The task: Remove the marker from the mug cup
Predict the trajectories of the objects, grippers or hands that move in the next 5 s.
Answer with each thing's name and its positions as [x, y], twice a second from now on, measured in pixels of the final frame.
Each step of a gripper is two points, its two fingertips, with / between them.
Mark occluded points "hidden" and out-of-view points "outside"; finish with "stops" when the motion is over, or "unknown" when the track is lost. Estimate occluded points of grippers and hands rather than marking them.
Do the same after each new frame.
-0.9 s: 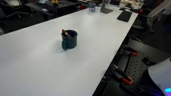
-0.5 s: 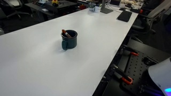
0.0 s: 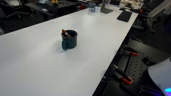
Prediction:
gripper: outside outside outside outside outside/[89, 3] [82, 10]/[74, 18] [81, 10]/[73, 18] [76, 19]/[68, 27] [73, 20]/[66, 28] [71, 26]/[64, 34] [70, 27]/[63, 34]

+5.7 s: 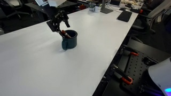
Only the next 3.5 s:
brown dry-erase marker: [69, 37] [71, 36] [71, 36] [67, 31] [62, 25] [58, 16] [63, 13] [69, 22]
gripper: [68, 27]/[63, 35] [67, 31]/[64, 34] [66, 31]/[65, 33] [65, 29]/[63, 31] [57, 19]/[55, 20] [53, 9]/[51, 10] [59, 6]/[57, 8] [67, 16]/[65, 18]

